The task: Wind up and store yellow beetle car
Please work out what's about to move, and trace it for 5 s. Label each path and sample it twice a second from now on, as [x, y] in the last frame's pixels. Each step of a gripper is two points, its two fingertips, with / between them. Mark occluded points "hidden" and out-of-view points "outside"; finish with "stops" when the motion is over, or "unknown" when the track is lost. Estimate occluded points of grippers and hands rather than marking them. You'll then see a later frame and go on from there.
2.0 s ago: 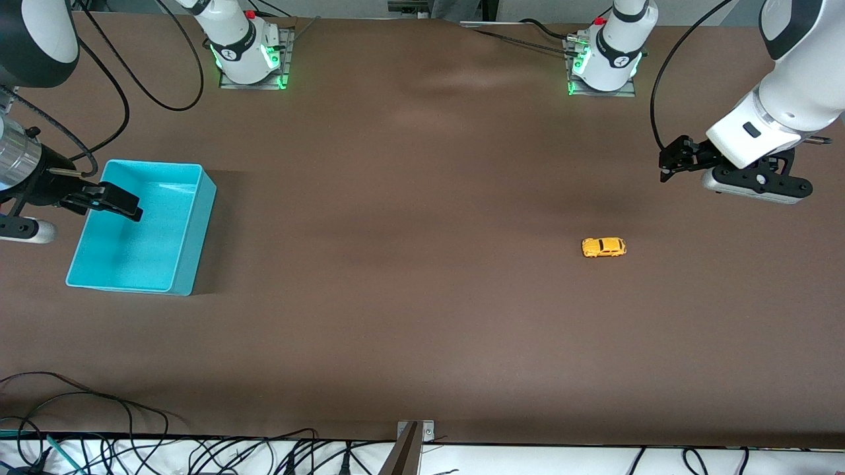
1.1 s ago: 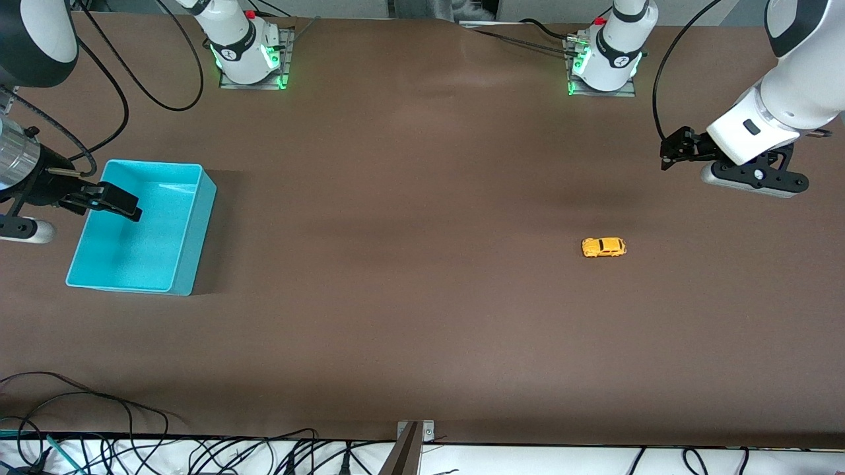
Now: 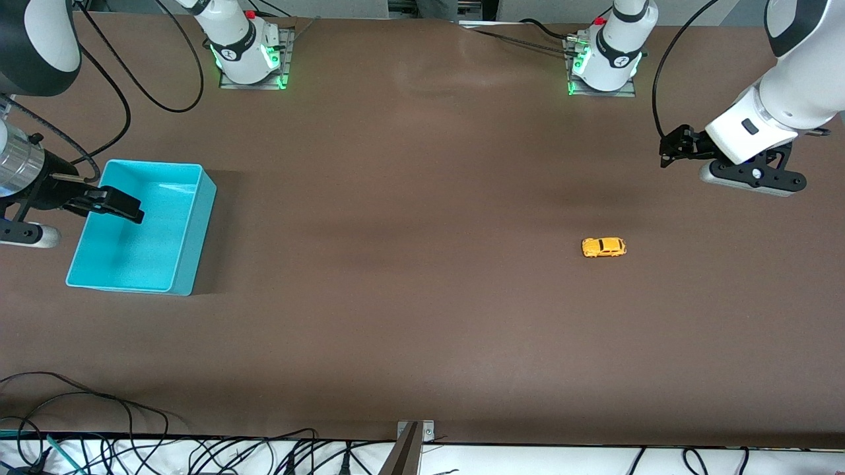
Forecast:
robot's left gripper: [665, 162]/[715, 171] [668, 162]/[718, 172] [667, 162]/[718, 172] [660, 155]/[710, 166] [654, 144]/[705, 156] [655, 144]/[706, 156] [650, 149]/[700, 162] [647, 148]/[696, 165] [641, 157]/[683, 184] [631, 189]/[657, 225] [622, 214]/[633, 251]

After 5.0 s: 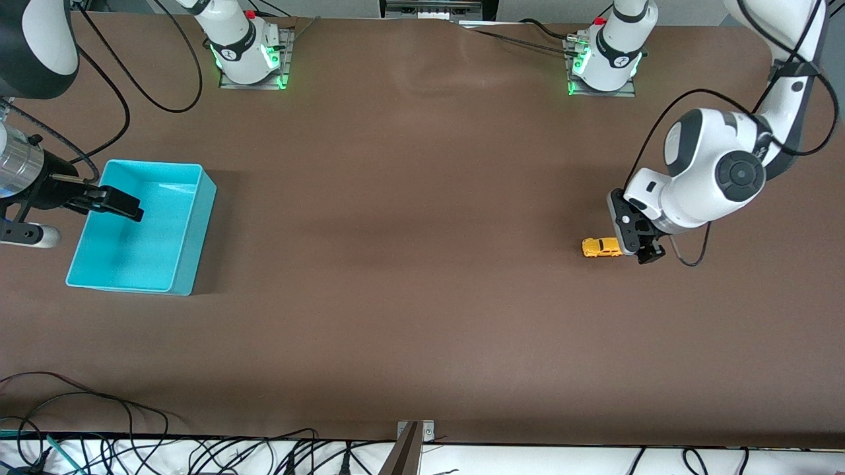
yellow beetle toy car: [603, 247] [603, 247] [603, 247] [603, 247] [603, 247] [603, 247] [617, 247] [639, 247] [661, 247] [684, 248] [684, 248]
robot's left gripper: [621, 215]/[632, 252] [607, 223]/[613, 258] [608, 226]/[614, 259] [610, 228]/[615, 260] [608, 232]/[611, 258] [609, 238]/[610, 254] [609, 238]/[611, 254] [633, 239]/[634, 254] [669, 240]/[670, 256] [692, 241]/[693, 257] [691, 241]/[692, 257]

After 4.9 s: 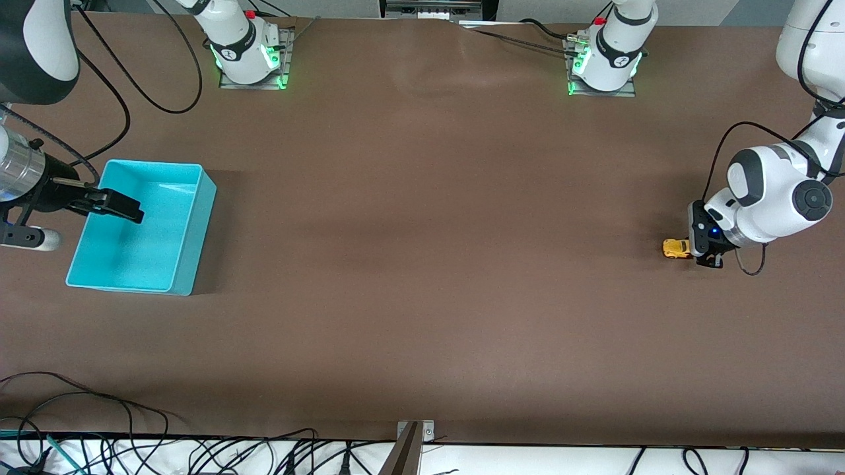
yellow beetle toy car: [684, 248] [679, 248] [548, 243] [417, 238] [274, 238] [238, 239] stops
robot's left gripper: [691, 241]/[693, 257] [691, 242]/[692, 257] [687, 233]/[685, 266] [694, 227]/[691, 262] [682, 210]/[681, 249] [674, 196]/[681, 237] [676, 171]/[707, 209] [673, 170]/[722, 199] [692, 170]/[748, 184] [691, 164]/[747, 172] [679, 161]/[732, 170]
robot's right gripper: [91, 211]/[139, 217] [91, 211]/[139, 217] [91, 211]/[139, 217] [92, 211]/[140, 217] [101, 211]/[147, 217] [126, 219]/[172, 218] [164, 243]/[201, 221] [205, 257]/[225, 225] [223, 264]/[233, 231] [231, 260]/[241, 228] [240, 253]/[245, 236]

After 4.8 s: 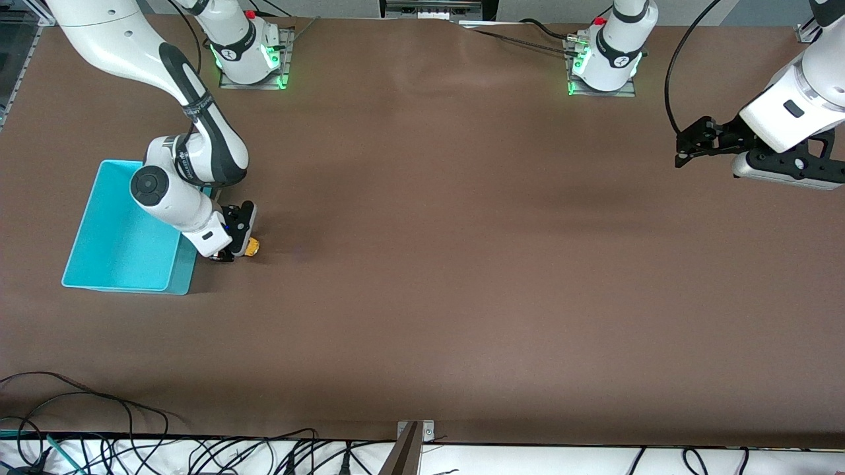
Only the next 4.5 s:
yellow beetle toy car: [238, 243] [228, 238] [199, 229] [160, 218] [150, 216] stops
robot's right gripper: [239, 254]/[245, 235] [233, 253]/[239, 236] [161, 232]/[172, 214] [143, 225]/[154, 208] [147, 225]/[156, 210] [150, 228]/[159, 213] [147, 231]/[159, 211] [129, 236]/[150, 208] [83, 232]/[116, 202] [60, 220]/[107, 205]

